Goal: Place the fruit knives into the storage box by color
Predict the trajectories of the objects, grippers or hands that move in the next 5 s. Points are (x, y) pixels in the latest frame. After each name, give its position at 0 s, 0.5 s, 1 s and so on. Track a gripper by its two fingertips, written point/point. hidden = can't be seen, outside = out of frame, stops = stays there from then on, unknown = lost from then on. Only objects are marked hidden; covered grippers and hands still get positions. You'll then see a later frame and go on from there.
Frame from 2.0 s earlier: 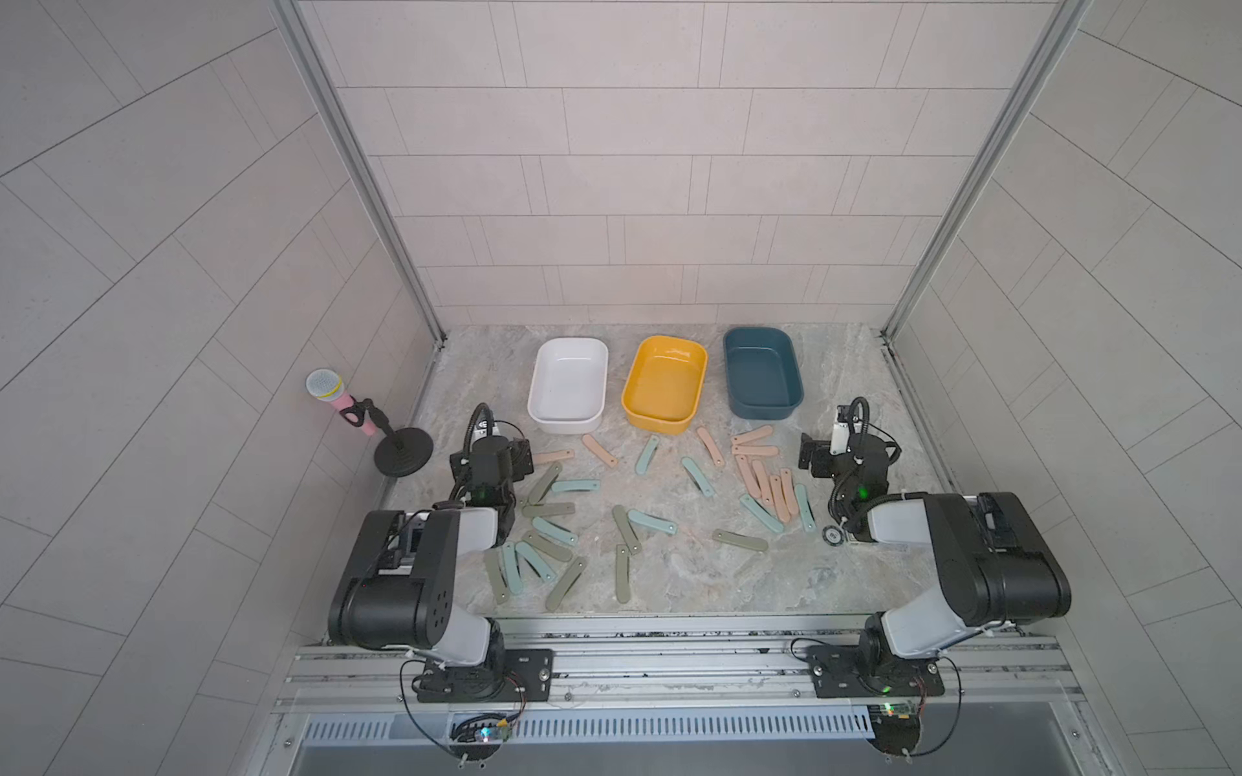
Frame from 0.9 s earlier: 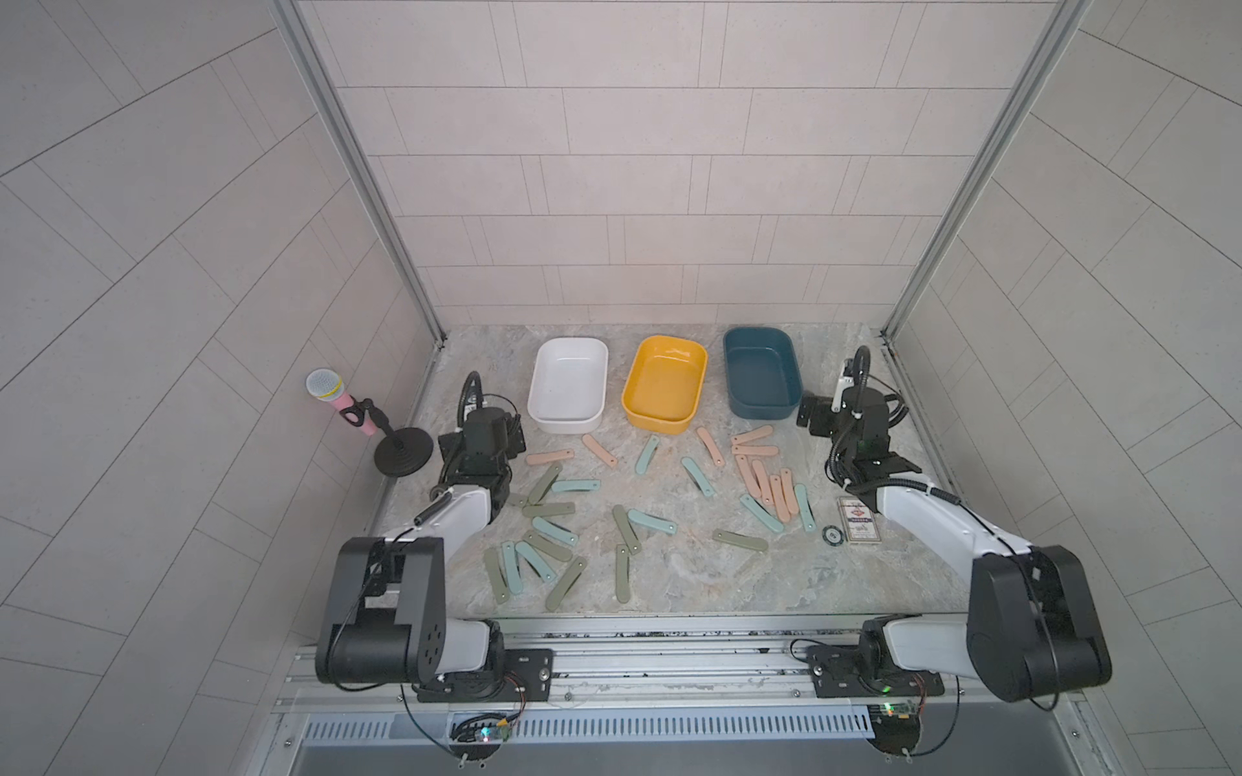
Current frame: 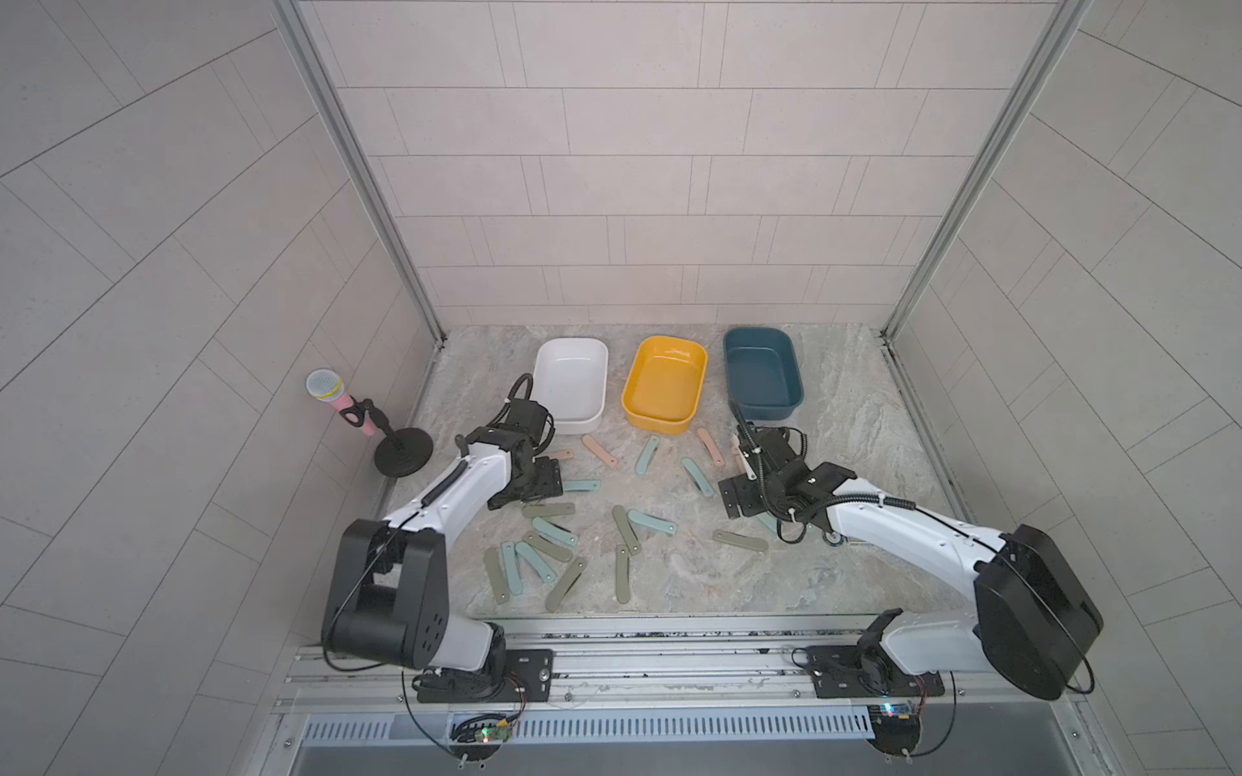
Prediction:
olive green fruit knife: (543, 485) (541, 485) (541, 485) (538, 488) (536, 489) (539, 489) (538, 490) (538, 491) (543, 491) (543, 485) (556, 452)
left gripper: (505, 499)/(555, 489) (514, 485)/(559, 481) (524, 479)/(563, 475) (527, 489)/(564, 485) (531, 494)/(568, 489) (526, 484)/(570, 481) (520, 480)/(565, 476) (526, 484)/(553, 480) (534, 488)/(551, 486) (534, 485)/(551, 483) (547, 452)/(564, 450)

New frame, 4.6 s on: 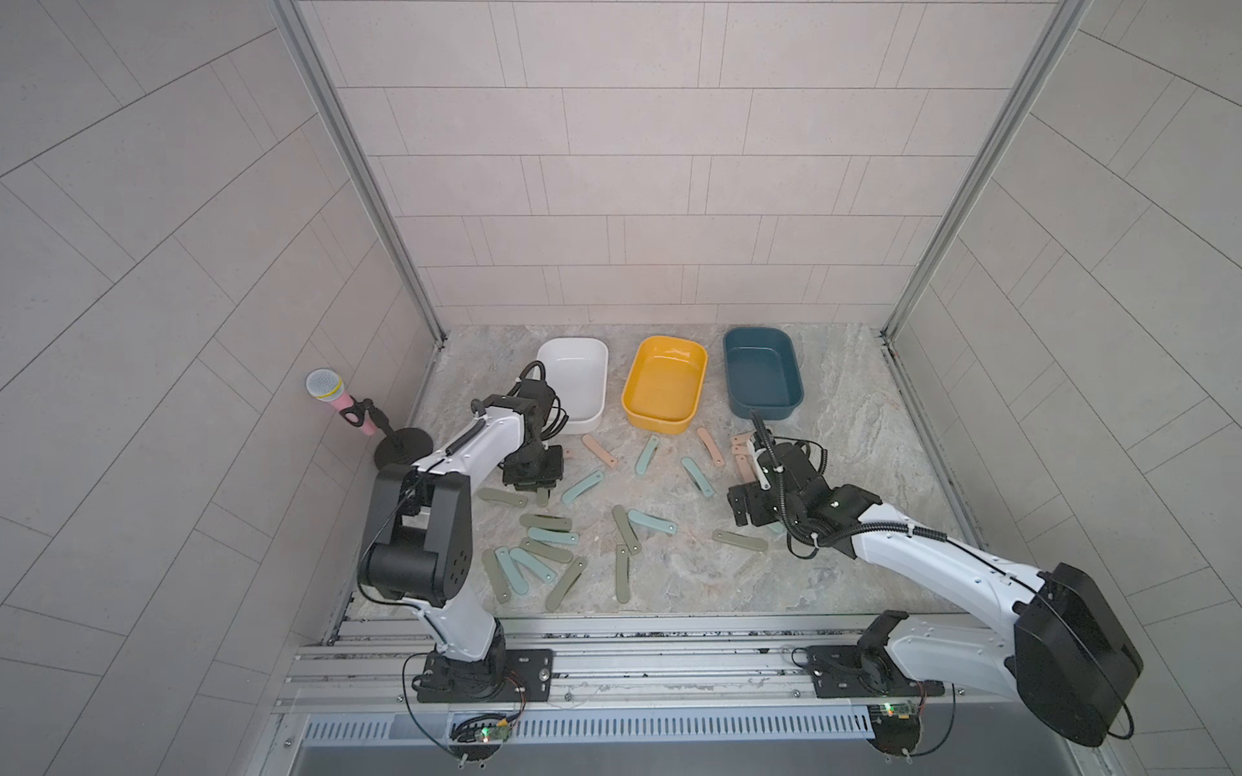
olive green fruit knife: (543, 483) (559, 444) (575, 405) hidden hidden hidden hidden hidden hidden hidden hidden
mint blue fruit knife: (699, 477) (699, 477) (699, 477) (699, 477) (699, 477) (699, 477) (699, 477) (699, 477) (704, 477) (703, 453) (683, 414)
left gripper: (534, 483)/(551, 481) (550, 444)/(567, 442) (567, 405)/(583, 404) (565, 410)/(592, 406) (558, 425)/(600, 419) (551, 440)/(607, 433) (547, 452)/(603, 446) (547, 456)/(603, 450) stops
right gripper: (736, 520)/(792, 510) (726, 507)/(783, 496) (716, 493)/(774, 482) (714, 492)/(767, 479) (713, 493)/(761, 478) (712, 495)/(755, 477) (693, 485)/(724, 471) (689, 479)/(710, 469) (695, 479)/(710, 473) (693, 449)/(709, 444) (674, 413)/(689, 408)

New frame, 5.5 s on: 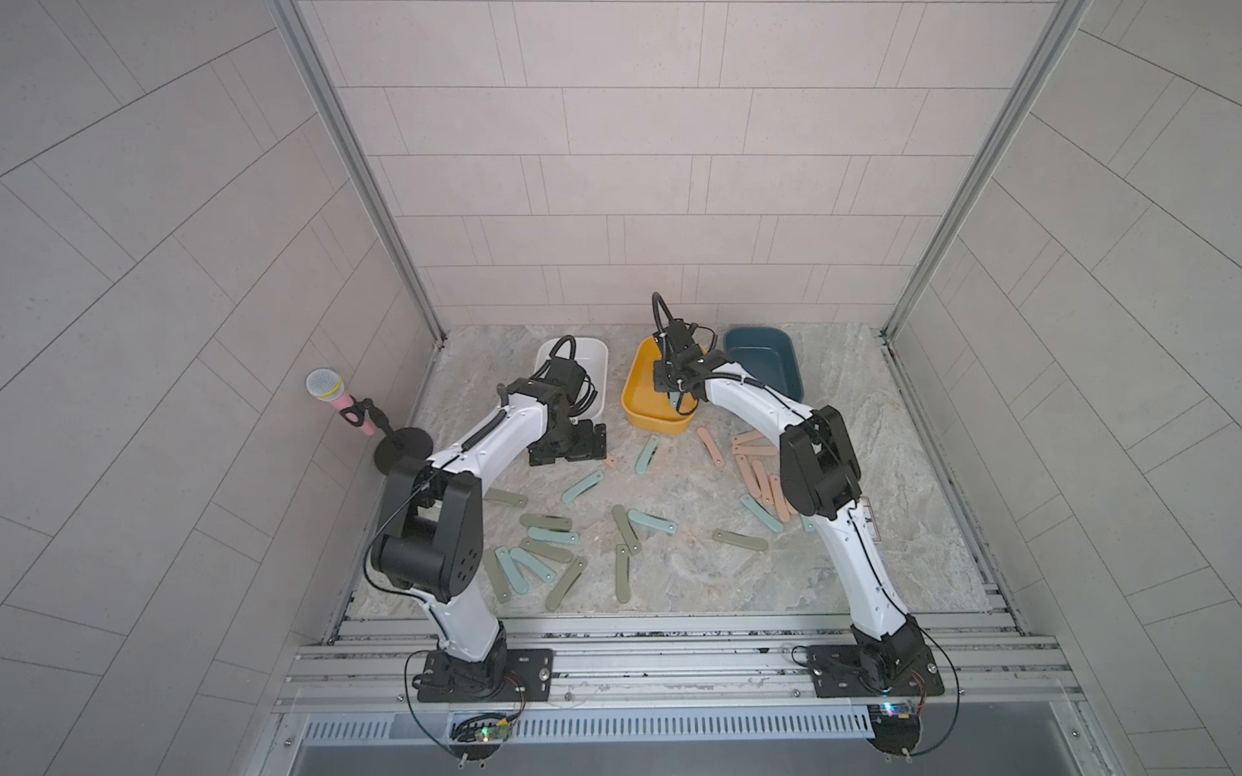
pink fruit knife: (710, 446) (710, 446) (710, 446) (710, 446) (711, 447) (712, 448) (711, 448) (711, 448) (715, 452) (720, 456) (736, 423)
left gripper: (543, 460)/(600, 456) (543, 460)/(600, 456) (540, 469)/(599, 464) (538, 482)/(597, 479) (539, 483)/(597, 482) (540, 478)/(600, 476) stops
right gripper: (664, 392)/(679, 390) (656, 388)/(685, 386) (686, 411)/(720, 404) (712, 451)/(743, 443) (709, 453)/(740, 443) (705, 452)/(734, 441) (701, 452)/(728, 441) (697, 452)/(722, 443) (704, 452)/(725, 446) (710, 452)/(727, 449) (727, 417)/(743, 417)

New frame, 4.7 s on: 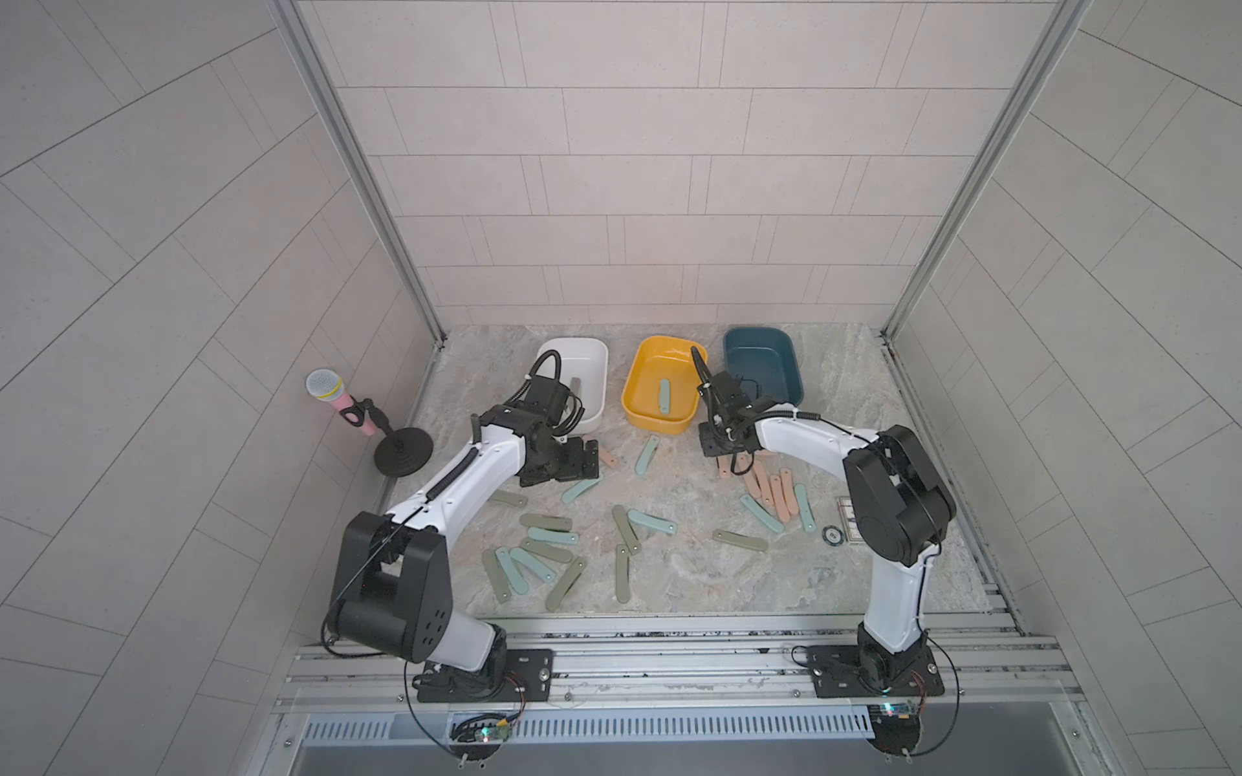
pink fruit knife: (722, 458) (743, 405) (761, 384) (764, 387) (763, 388) hidden hidden hidden hidden (763, 388) (763, 388)
pink fruit knife: (600, 450) (600, 450) (600, 450) (600, 450) (600, 450) (600, 450) (600, 450) (598, 455) (594, 464) (619, 454) (627, 455)
left gripper: (534, 481)/(592, 475) (543, 472)/(601, 465) (552, 464)/(608, 455) (554, 463)/(608, 453) (551, 464)/(604, 452) (559, 462)/(607, 448) (576, 456)/(615, 444) (590, 452)/(605, 449) (586, 458)/(602, 456) (609, 452)/(625, 446) (618, 456)/(632, 447)
right gripper: (712, 452)/(728, 450) (735, 399)/(750, 400) (753, 377)/(768, 377) (753, 375)/(777, 375) (742, 377)/(782, 377) (728, 440)/(782, 433) (728, 458)/(784, 450) (724, 457)/(780, 450) (730, 452)/(786, 446) (702, 456)/(732, 477) (664, 462)/(686, 483)

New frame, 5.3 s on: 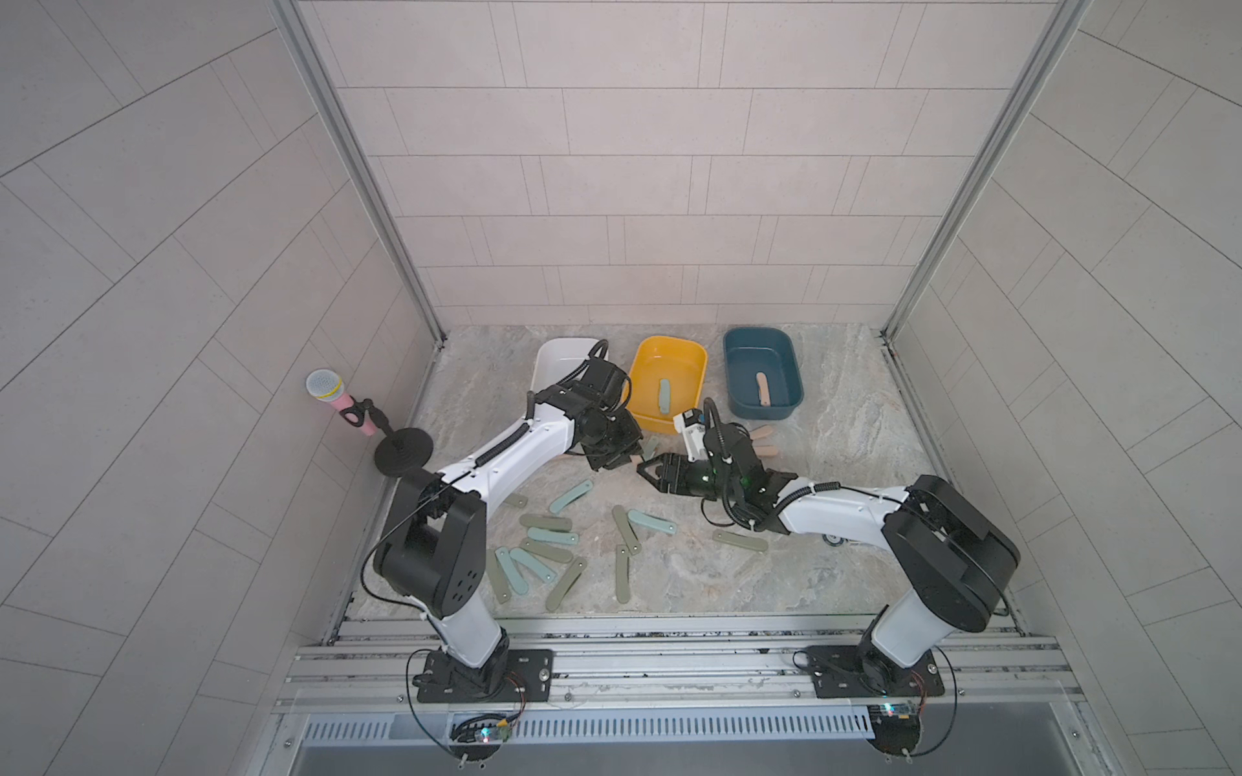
pink fruit knife: (633, 456) (633, 455) (655, 437) (724, 383) (757, 369) (757, 381) stops
left gripper: (623, 458)/(637, 448) (617, 463)/(638, 448) (601, 464)/(645, 434) (581, 446)/(639, 423) (575, 453)/(634, 440) (571, 454)/(630, 443) (570, 451)/(629, 446) (590, 458)/(644, 468) (617, 457)/(659, 470) (631, 456)/(656, 462) (637, 451)/(652, 455)
right gripper: (639, 466)/(656, 487) (633, 463)/(642, 473) (655, 445)/(662, 454) (722, 392)/(732, 400) (754, 375)/(765, 380) (751, 382)/(766, 385) (749, 383)/(771, 391) (748, 398)/(772, 416) (747, 419)/(770, 438) stops

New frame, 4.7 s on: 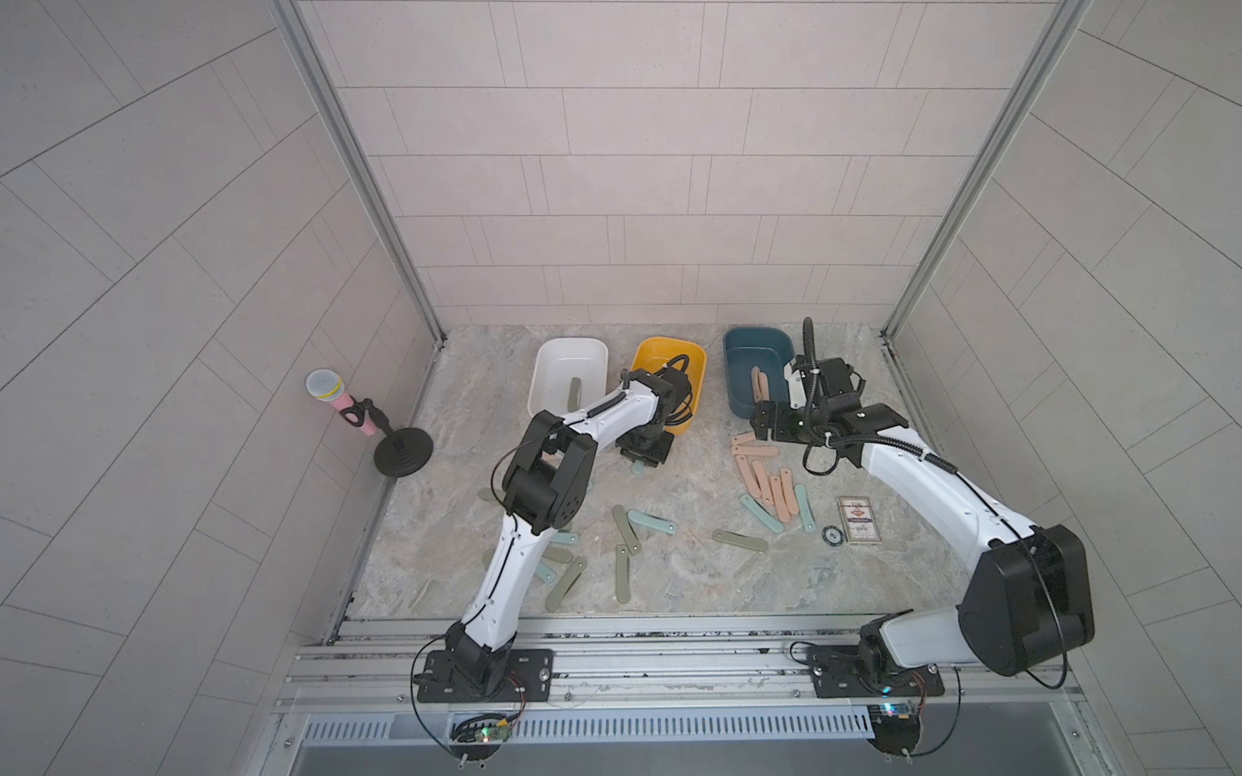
mint blue fruit knife: (644, 456) (644, 449) (656, 429) (667, 405) (669, 398) (668, 402) hidden hidden (668, 402) stops
left gripper: (637, 456)/(652, 460) (637, 449)/(652, 453) (648, 429)/(664, 433) (659, 406)/(675, 408) (662, 401)/(677, 403) (653, 404)/(682, 407) (640, 409)/(684, 412) (627, 416)/(683, 418) (557, 462)/(619, 451) (528, 486)/(588, 468) (528, 489)/(588, 471)
right gripper: (749, 419)/(772, 438) (752, 427)/(775, 447) (749, 428)/(772, 449) (739, 426)/(762, 447) (736, 420)/(759, 440) (737, 418)/(761, 439) (733, 456)/(765, 466) (727, 501)/(771, 498) (683, 545)/(723, 520) (653, 542)/(682, 517) (650, 533)/(673, 512)

